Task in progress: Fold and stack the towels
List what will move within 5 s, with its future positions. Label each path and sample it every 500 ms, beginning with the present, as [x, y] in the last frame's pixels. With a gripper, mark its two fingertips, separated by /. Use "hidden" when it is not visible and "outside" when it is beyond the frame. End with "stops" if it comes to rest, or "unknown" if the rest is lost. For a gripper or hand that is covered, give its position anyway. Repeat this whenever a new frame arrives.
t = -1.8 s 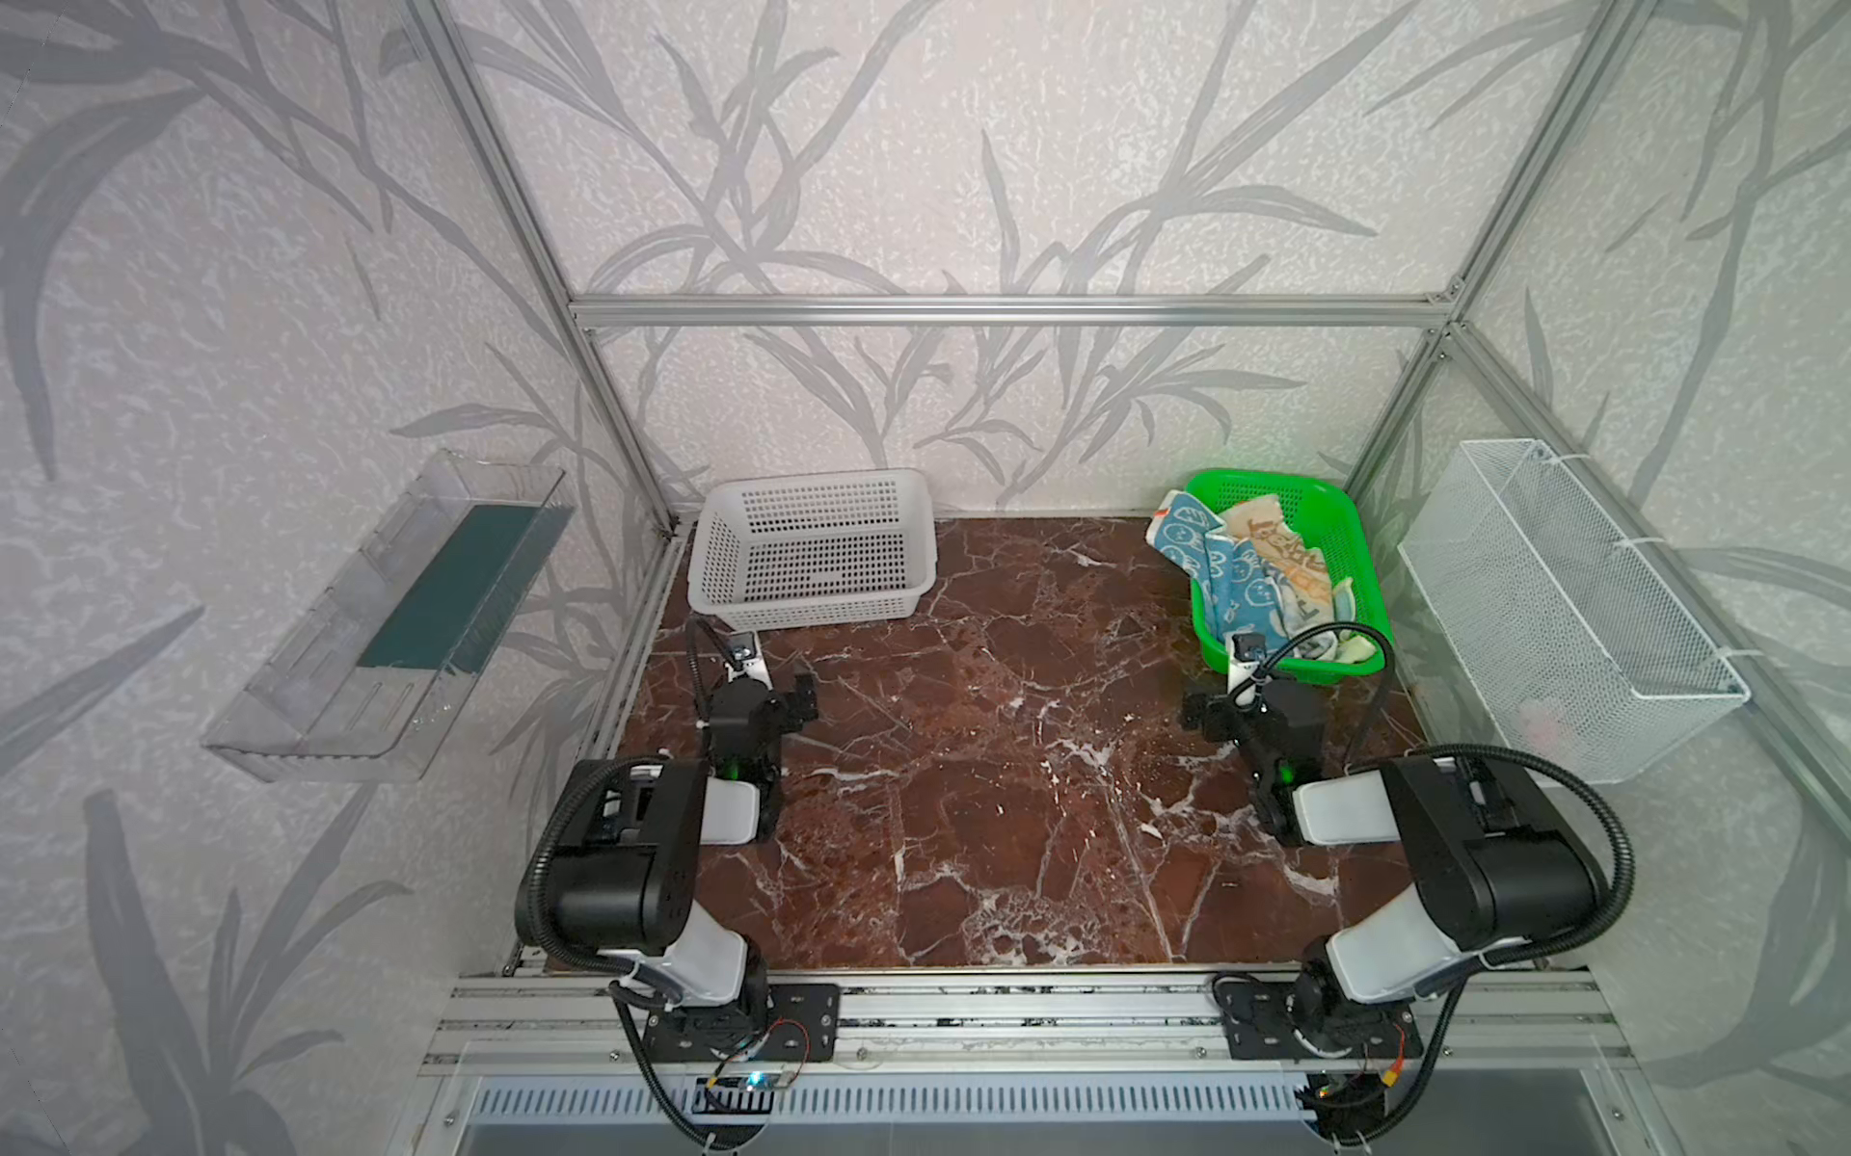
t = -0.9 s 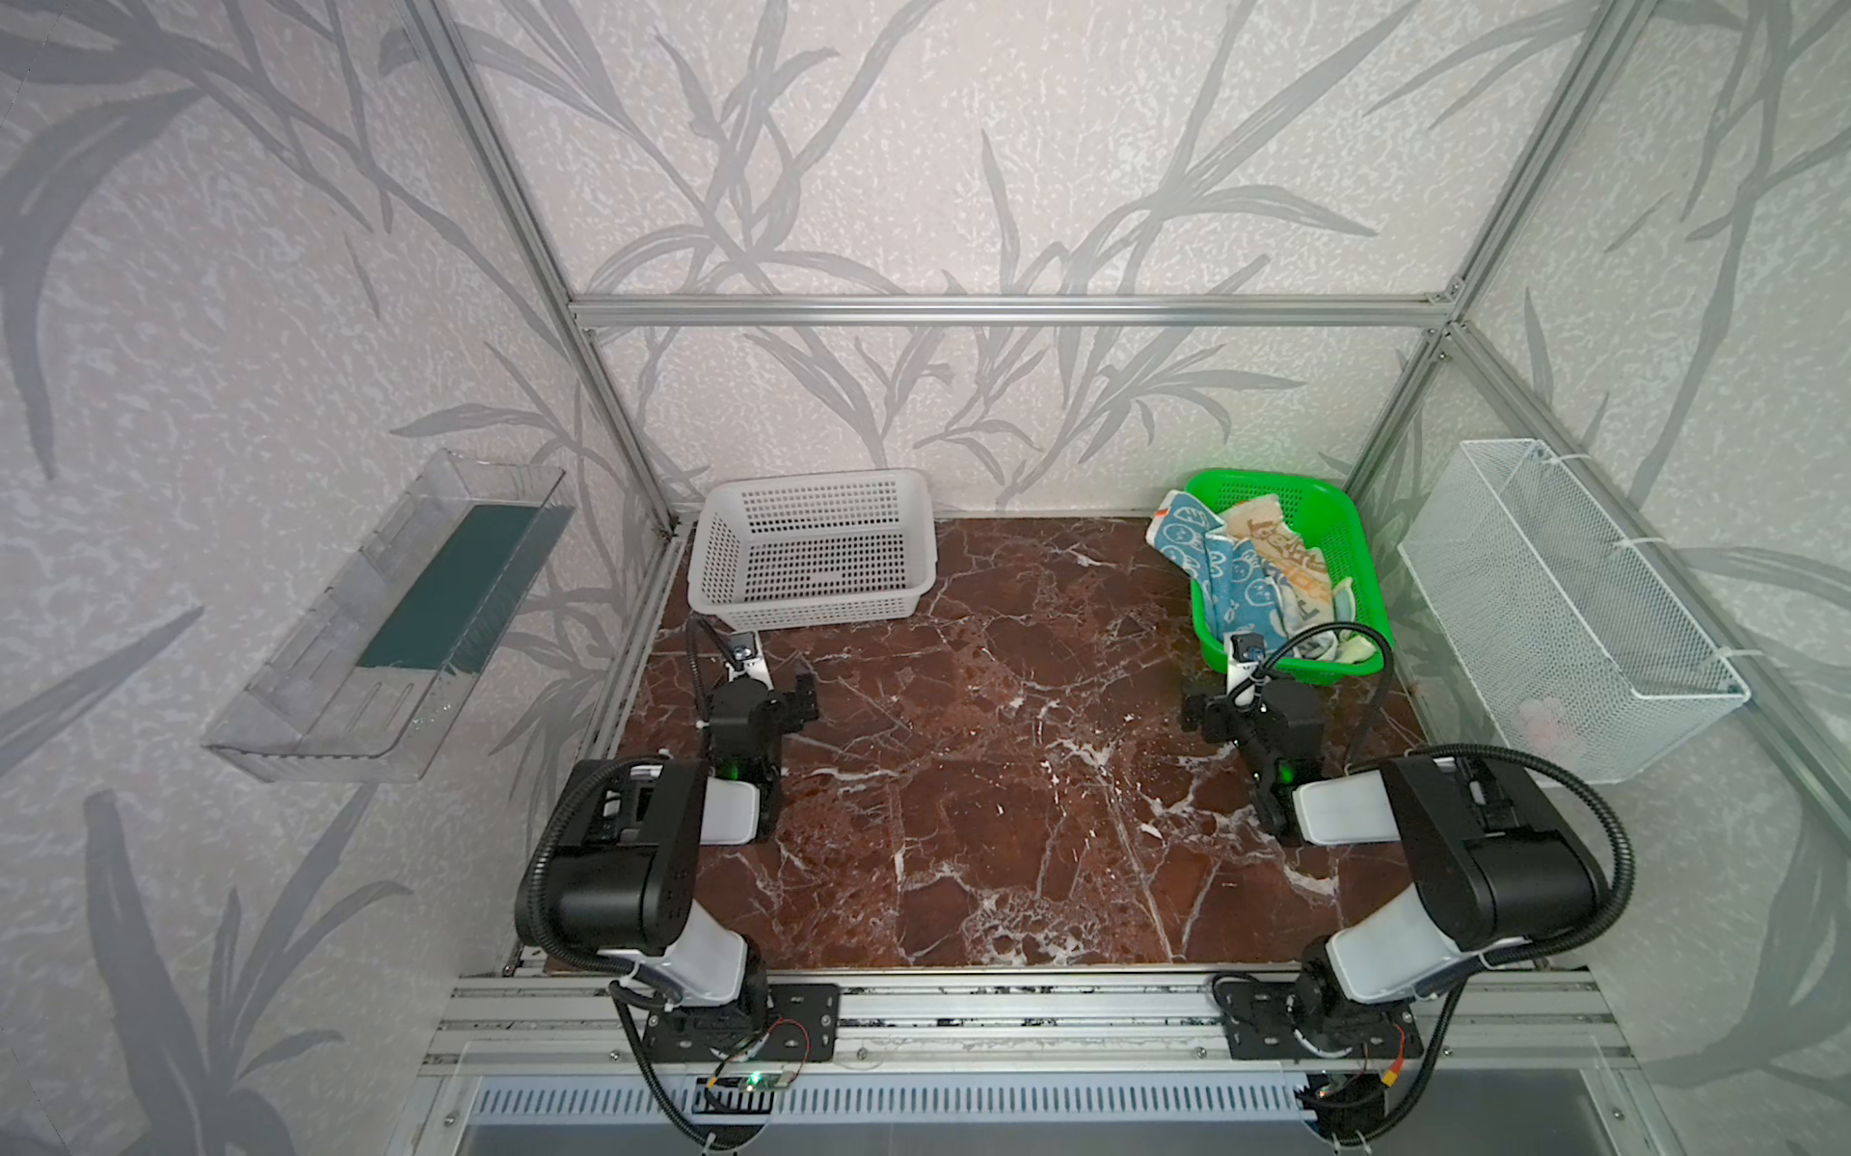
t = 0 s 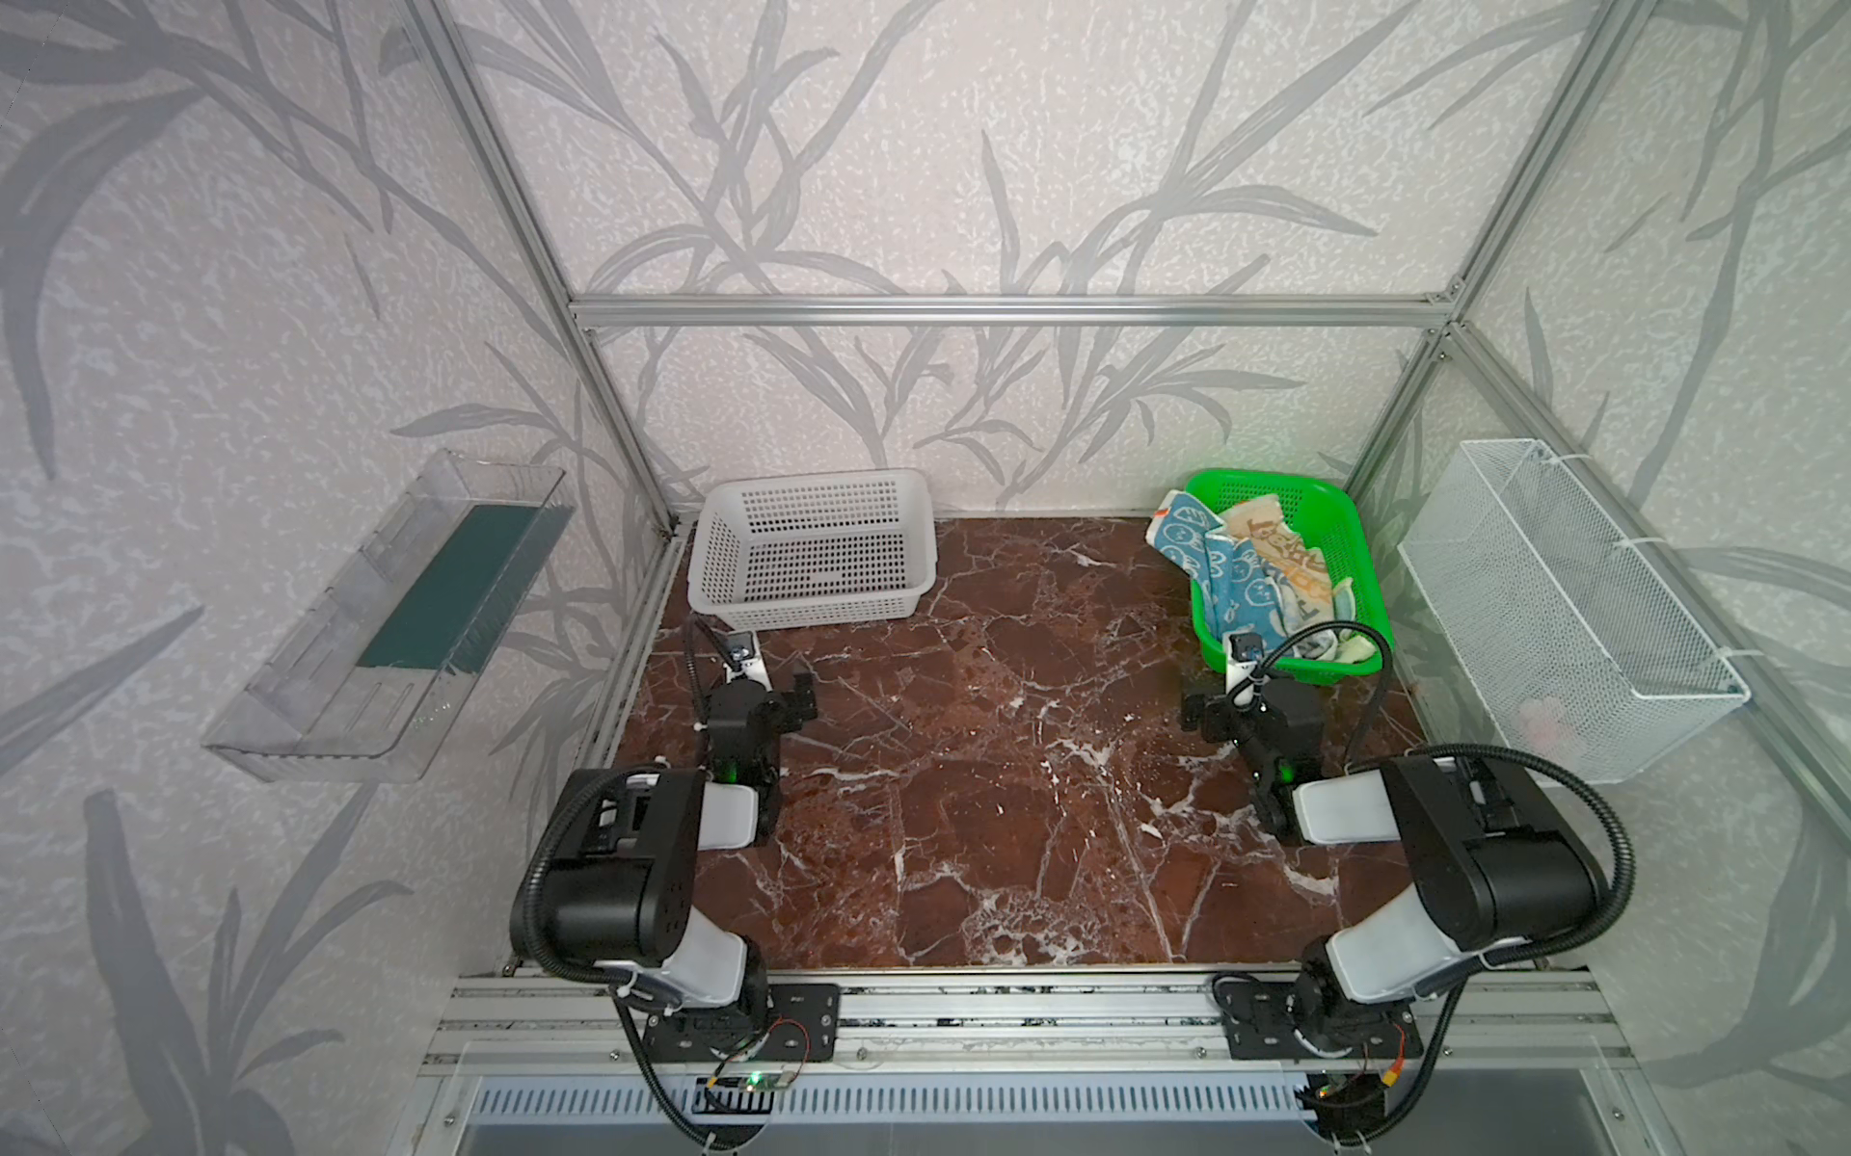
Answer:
blue and cream bunny-print towel: [1223, 572] [1223, 572] [1223, 572] [1223, 572] [1223, 572] [1223, 572] [1231, 543] [1194, 559] [1090, 635] [1021, 686] [1030, 682]
robot's left gripper: [722, 676]/[793, 665] [721, 656]/[795, 641] [810, 644]/[880, 641] [850, 649]/[918, 650] [857, 654]/[924, 654] [858, 656]/[924, 655] [863, 654]/[929, 653] [874, 655]/[939, 655] [883, 652]/[948, 654] [907, 675]/[968, 689] [943, 720]/[993, 748]
robot's right gripper: [1183, 677]/[1251, 667] [1161, 659]/[1231, 640] [1203, 558]/[1284, 556] [1219, 549]/[1273, 555] [1210, 552]/[1249, 559] [1228, 550]/[1229, 551] [1263, 484]/[1265, 484] [1181, 501]/[1182, 500] [1067, 566]/[1068, 565] [1089, 605]/[1110, 603] [1080, 679]/[1111, 666]

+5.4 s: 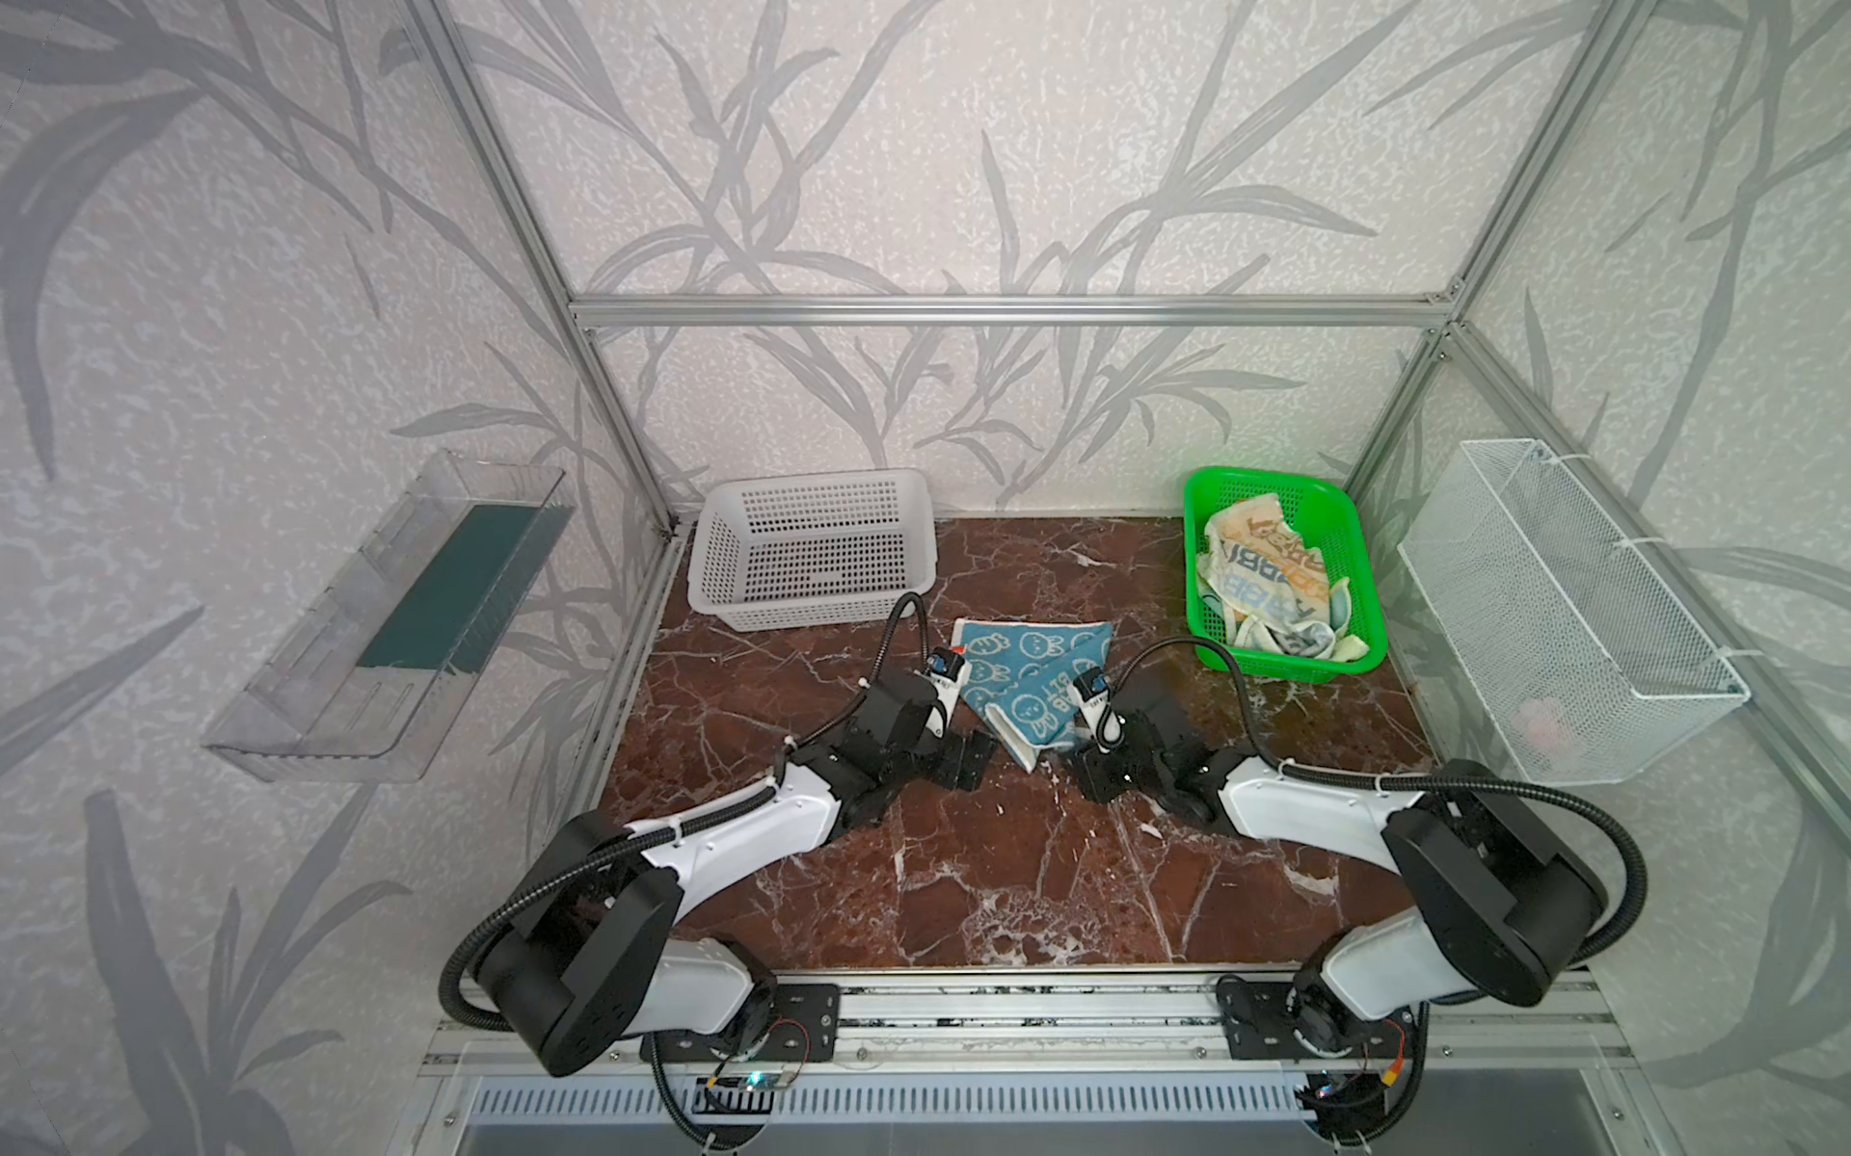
blue and cream bunny-print towel: [1030, 682] [1028, 680] [1031, 685] [1038, 696] [1045, 706] [1028, 737] [1012, 750] [1012, 744] [1013, 743] [1015, 742] [1017, 728]
robot's left gripper: [943, 721]/[996, 744] [946, 715]/[999, 734] [943, 688]/[999, 712] [955, 664]/[1011, 701] [970, 679]/[1025, 713] [905, 679]/[970, 706] [880, 686]/[948, 709] [918, 700]/[962, 747] [907, 761]/[939, 814] [903, 792]/[926, 837] [923, 782]/[936, 804]
robot's right gripper: [1063, 756]/[1093, 739] [1062, 731]/[1066, 729] [1062, 642]/[1064, 641] [1071, 618]/[1072, 617] [1058, 623]/[1059, 622] [983, 678]/[984, 677] [934, 704]/[960, 674] [1031, 655]/[1064, 617] [1073, 694]/[1100, 654] [1108, 677]/[1140, 642] [1112, 681]/[1145, 648]

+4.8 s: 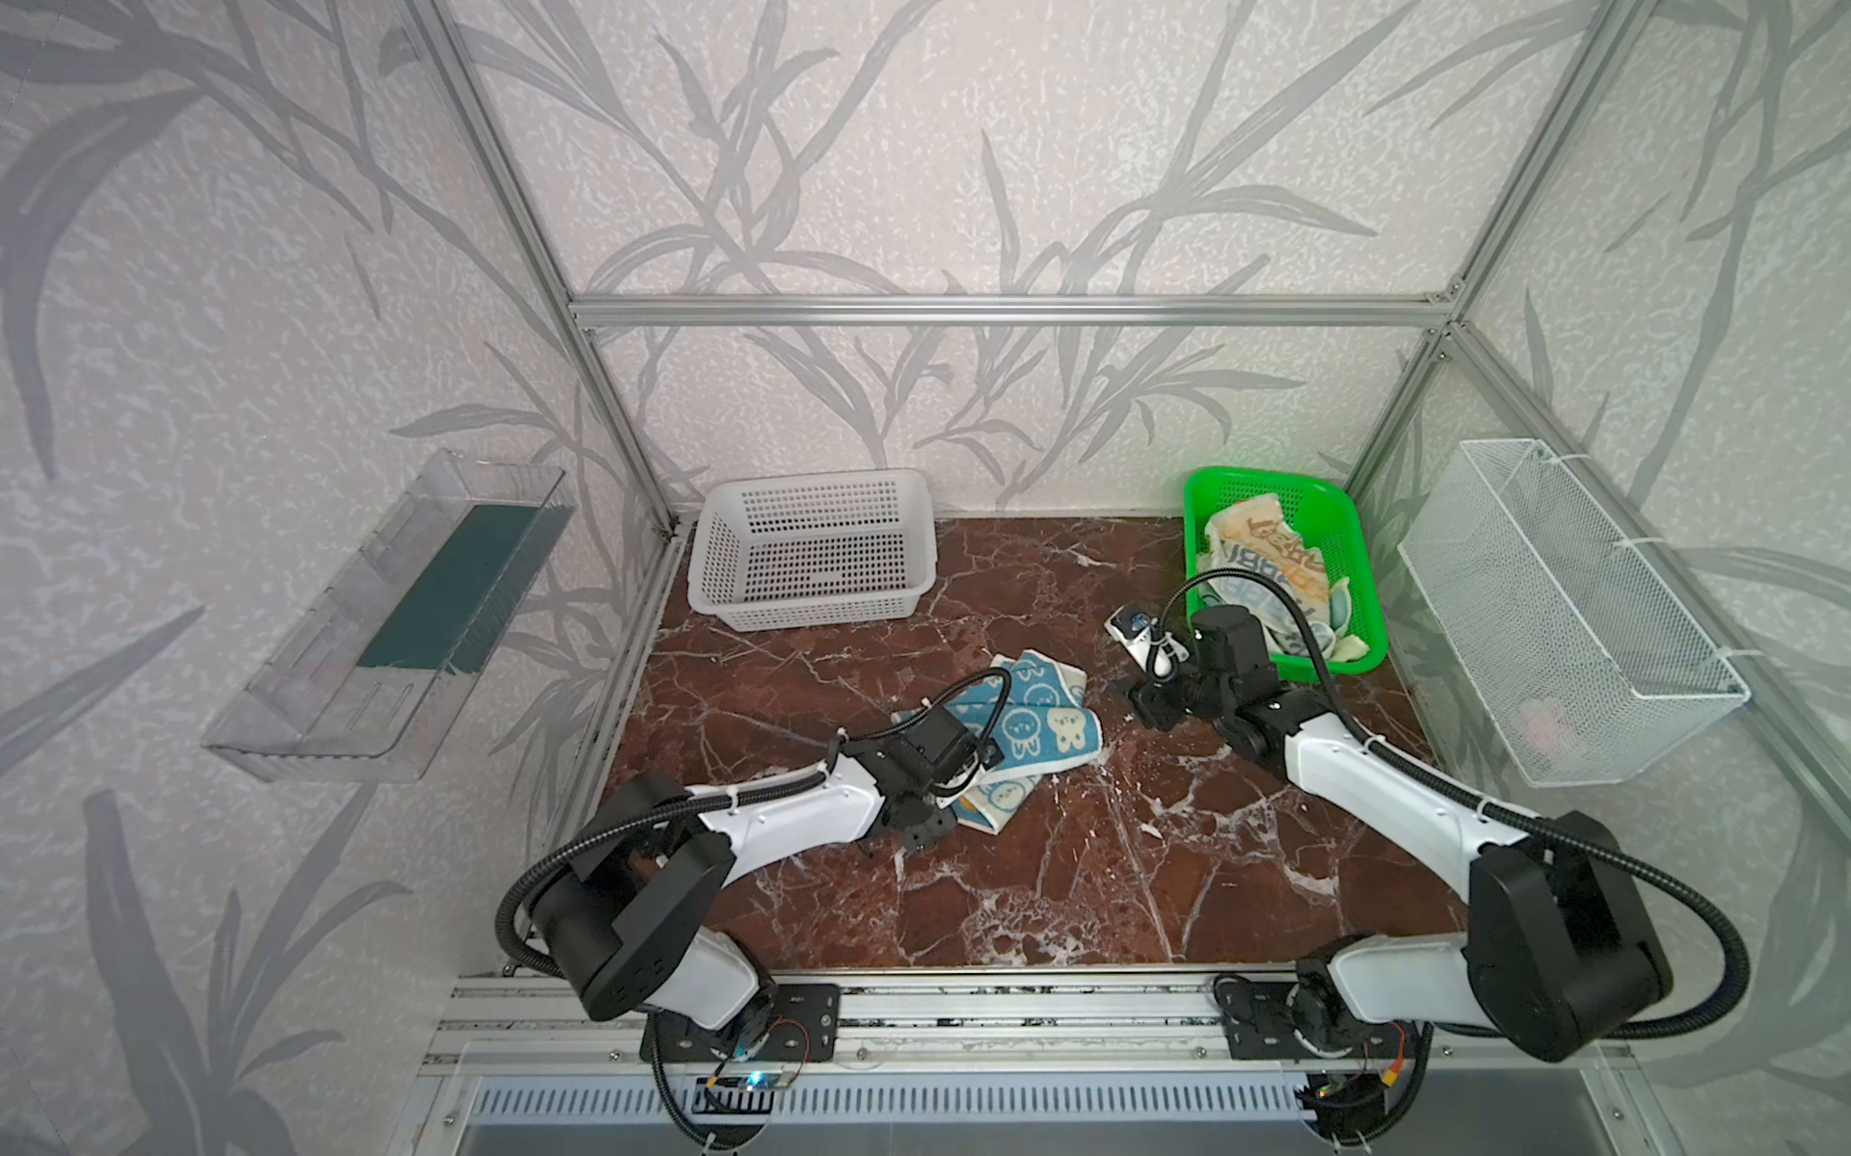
robot's left gripper: [916, 788]/[932, 820] [919, 770]/[935, 796] [909, 772]/[924, 799] [927, 761]/[941, 784] [928, 761]/[936, 774] [932, 764]/[932, 765] [930, 764]/[931, 765] [929, 763]/[930, 764] [929, 759]/[930, 759] [932, 748]/[933, 748] [934, 728]/[935, 729]
robot's right gripper: [1112, 682]/[1145, 648] [1110, 680]/[1141, 646] [1102, 684]/[1131, 648] [1100, 685]/[1129, 651] [1100, 687]/[1128, 651] [1096, 740]/[1109, 694] [1095, 774]/[1095, 730] [1090, 751]/[1090, 731] stops

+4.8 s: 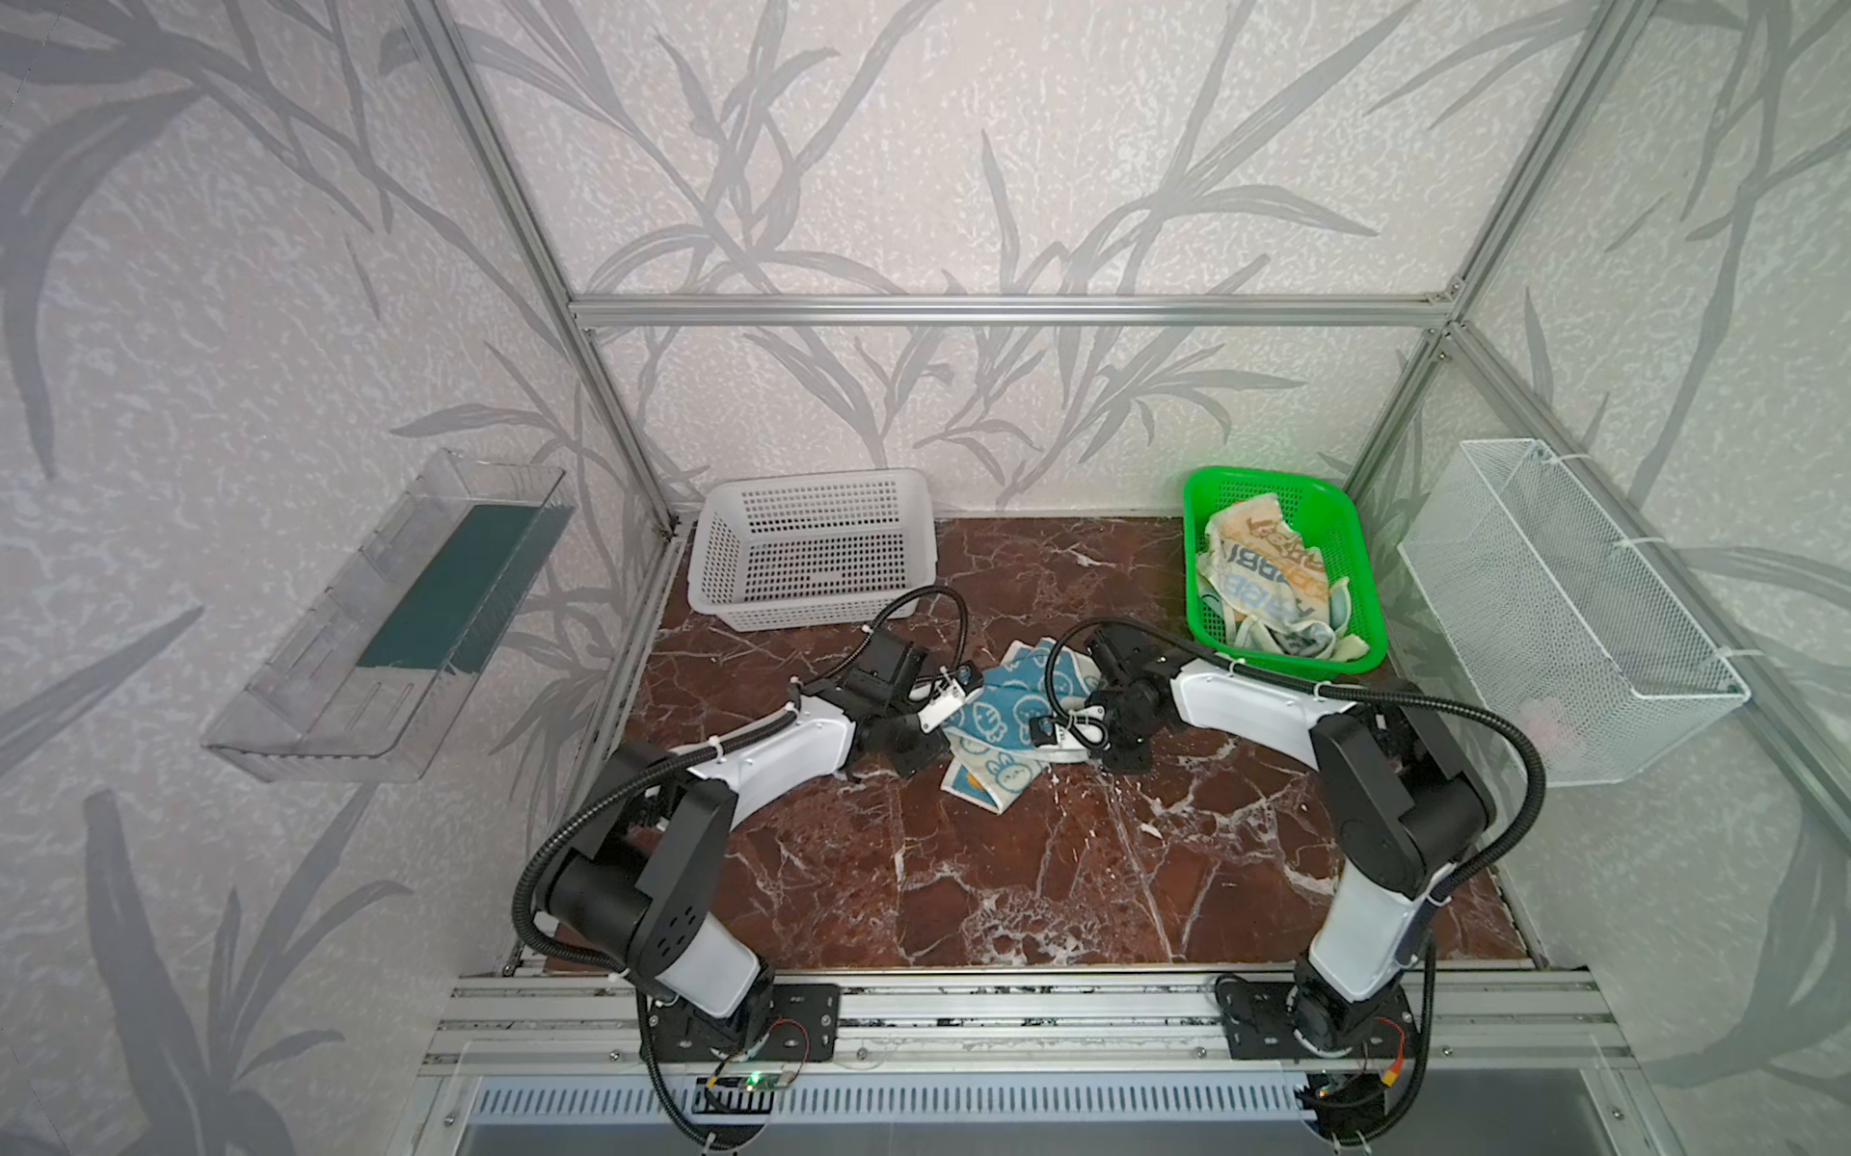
blue and cream bunny-print towel: [1018, 722] [1009, 722] [1009, 724] [1009, 725] [1010, 725] [1012, 722] [1004, 688] [1027, 598] [1050, 642] [1057, 691] [1047, 713]
robot's left gripper: [936, 737]/[936, 738] [925, 711]/[926, 711] [933, 697]/[934, 698] [931, 698]/[932, 699] [930, 700]/[931, 700] [930, 700]/[930, 701] [942, 602]/[943, 603] [931, 508]/[932, 509] [918, 527]/[919, 528] [895, 576]/[896, 577] [919, 526]/[920, 527]
robot's right gripper: [1094, 756]/[1094, 755] [1073, 695]/[1073, 694] [1049, 667]/[1049, 666] [1048, 672]/[1048, 653] [1046, 672]/[1046, 651] [1043, 649]/[1043, 647] [1064, 571]/[1064, 569] [1148, 464]/[1150, 462] [1220, 508]/[1223, 506] [1249, 572]/[1251, 569] [1177, 543]/[1179, 541]

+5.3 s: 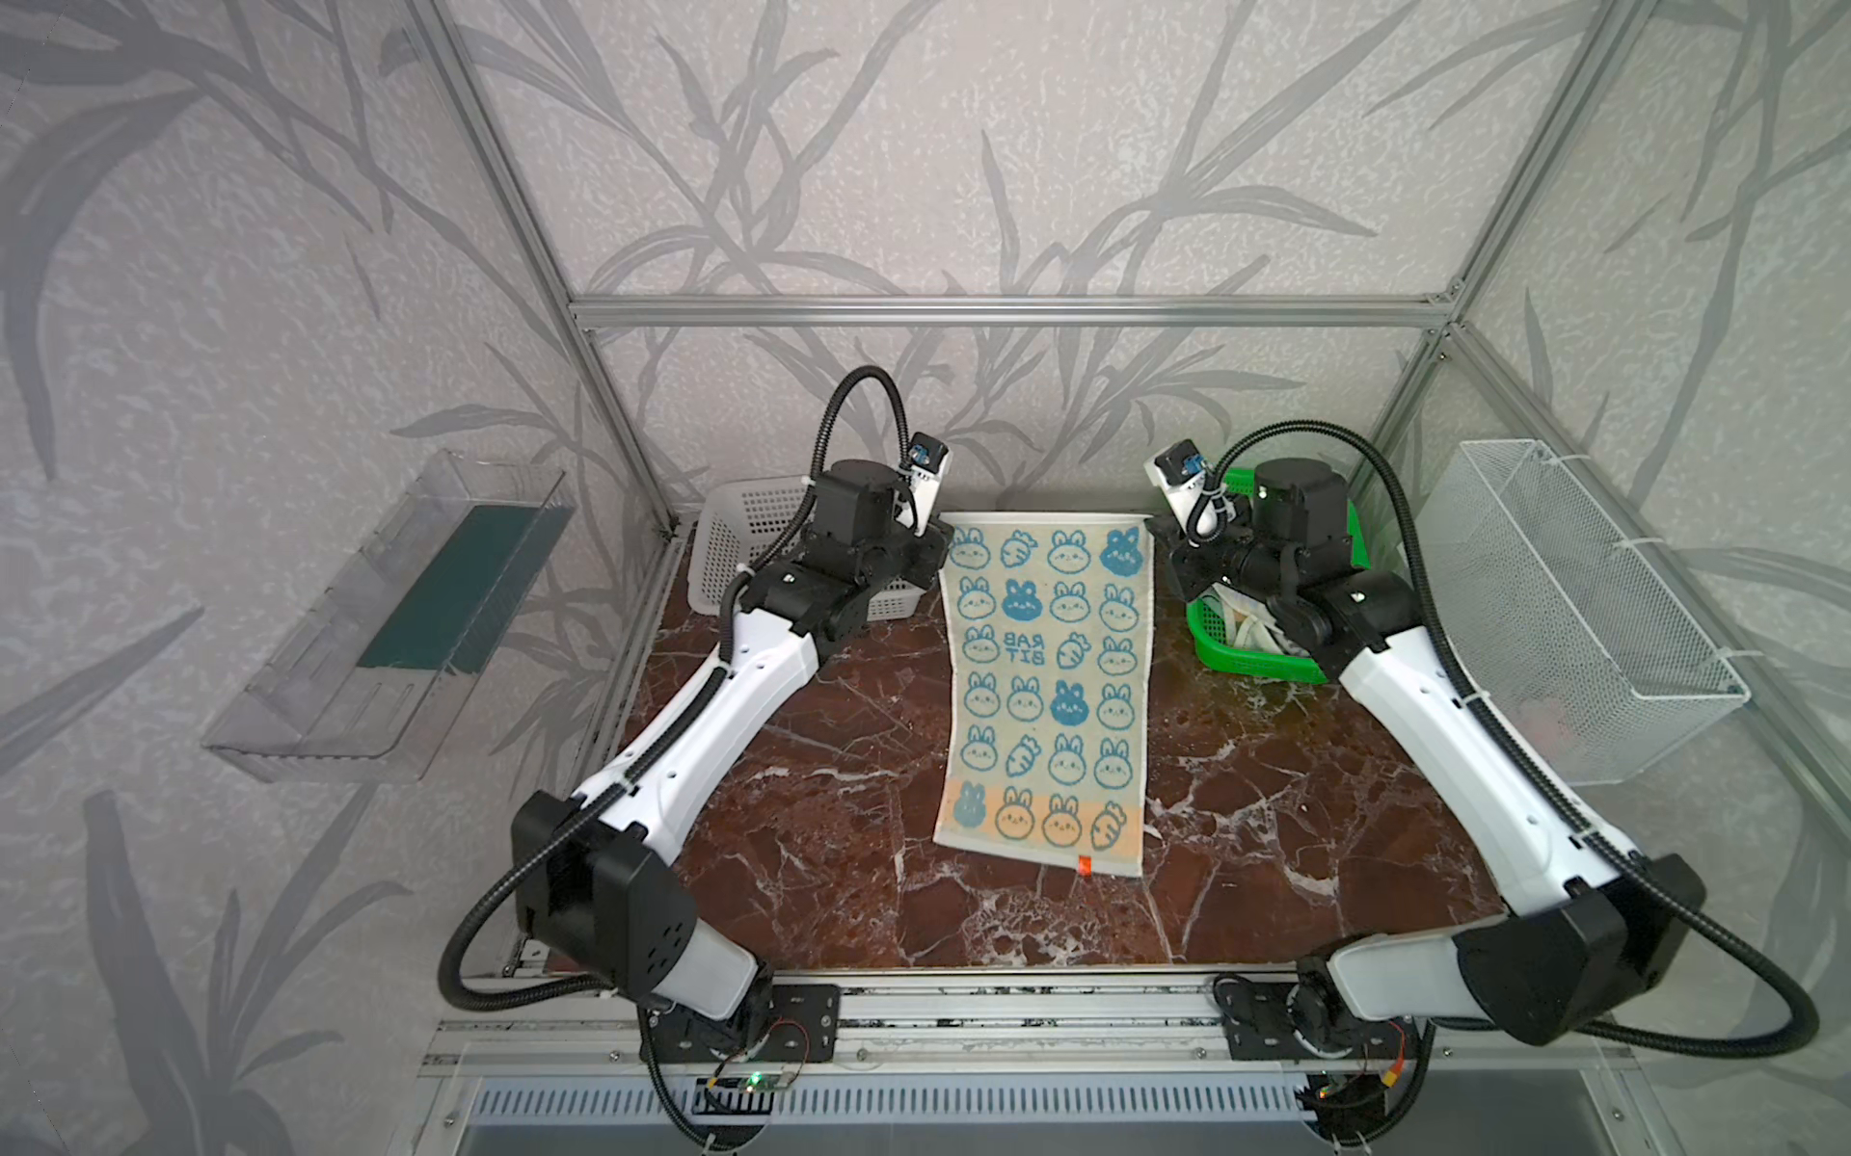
robot's left gripper: [932, 514]/[933, 514] [952, 545]/[953, 546] [970, 525]/[971, 525] [974, 572]/[975, 573] [964, 621]/[965, 622] [967, 670]/[967, 671] [972, 689]/[973, 690] [968, 702]/[969, 703] [967, 695]/[967, 695] [964, 728]/[965, 728] [967, 744]/[968, 745]
robot's right gripper: [1153, 520]/[1155, 518] [1121, 554]/[1123, 553] [1131, 539]/[1133, 538] [1130, 599]/[1130, 598] [1132, 654]/[1133, 652] [1130, 716]/[1131, 714] [1132, 770]/[1133, 768] [1136, 768]/[1137, 766] [1128, 770]/[1129, 768] [1133, 802]/[1133, 800] [1131, 818]/[1132, 810]

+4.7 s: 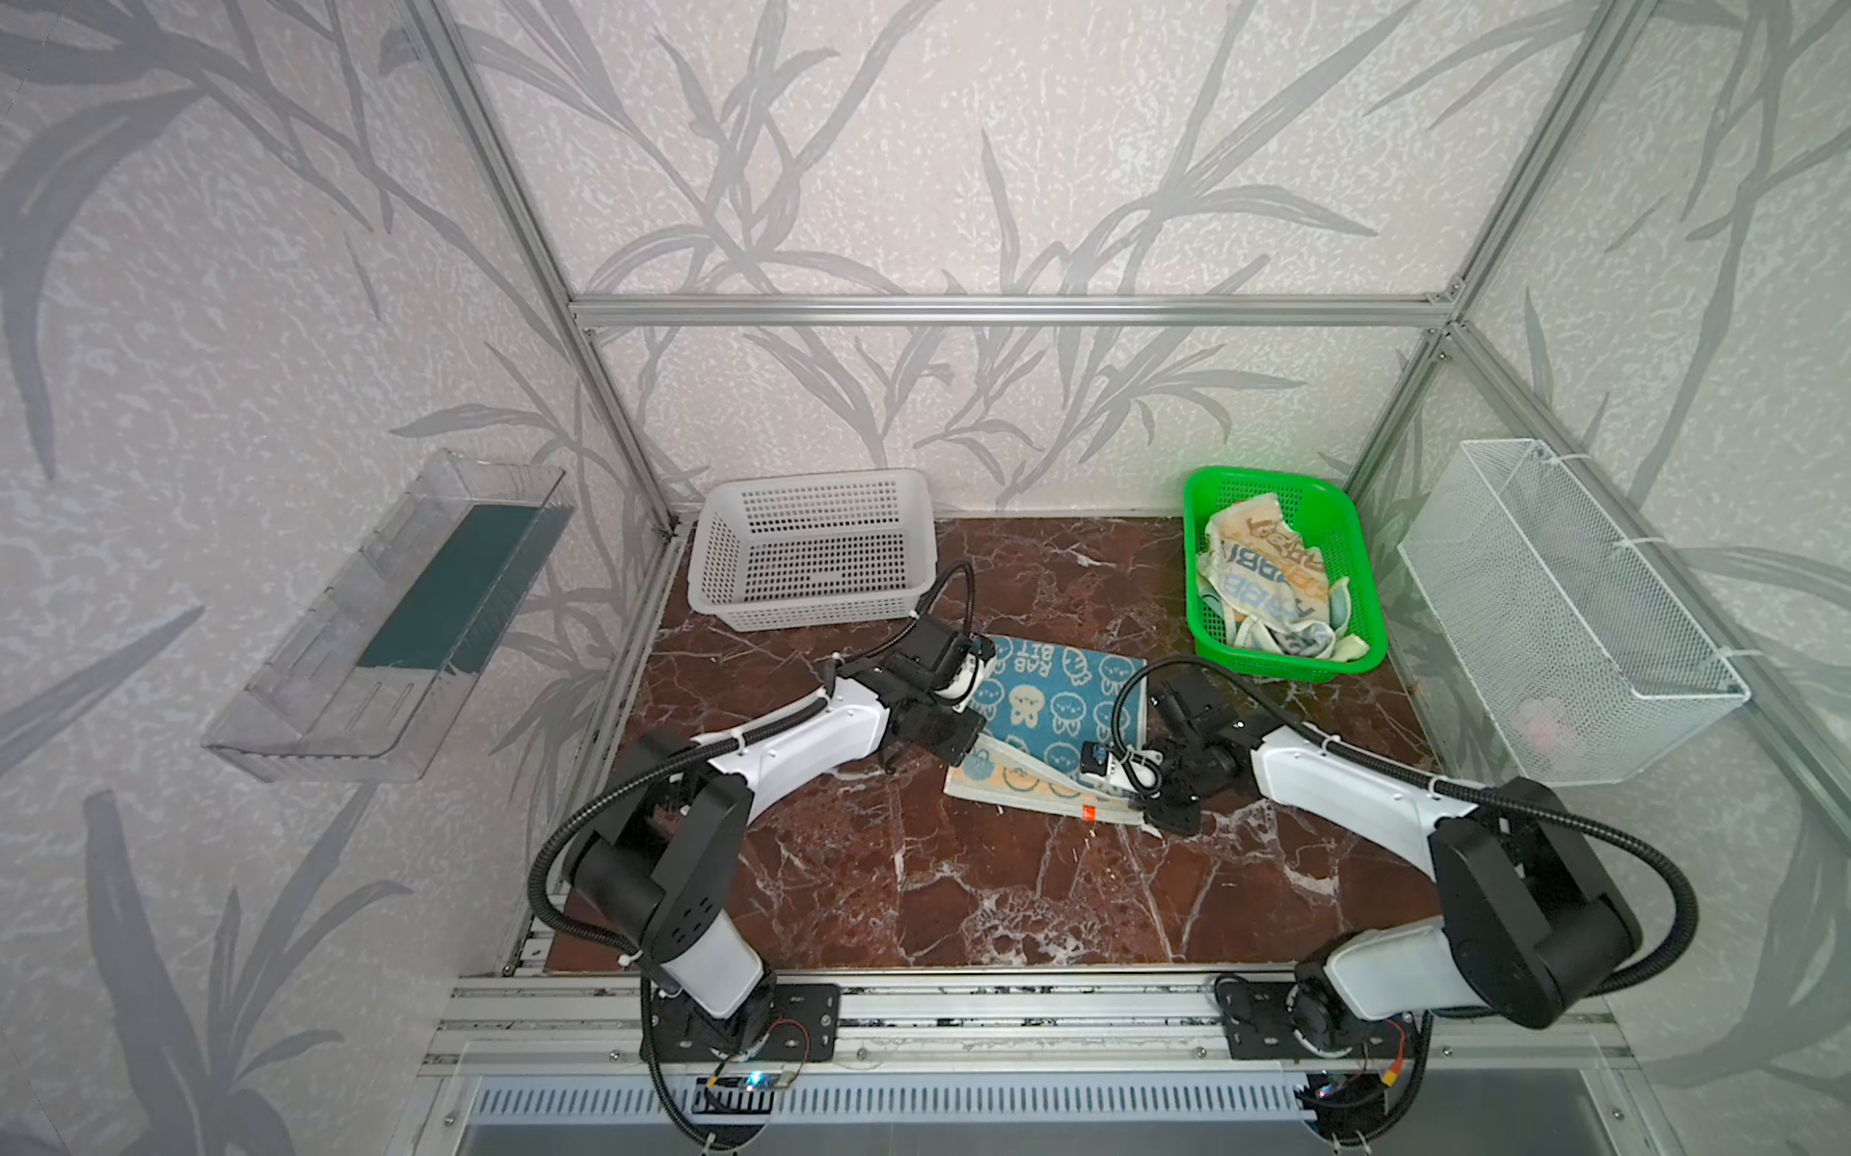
robot's left gripper: [965, 734]/[966, 735] [962, 751]/[967, 754] [946, 749]/[969, 762] [958, 686]/[982, 699] [973, 621]/[995, 632] [979, 630]/[998, 641] [975, 636]/[993, 647] [978, 637]/[993, 646] stops
robot's right gripper: [1133, 808]/[1133, 806] [1132, 819]/[1133, 807] [1137, 815]/[1138, 796] [1131, 757]/[1138, 735] [1136, 672]/[1148, 656] [1138, 660]/[1151, 646] [1137, 663]/[1149, 649] [1139, 663]/[1150, 649] [1124, 666]/[1133, 651] stops

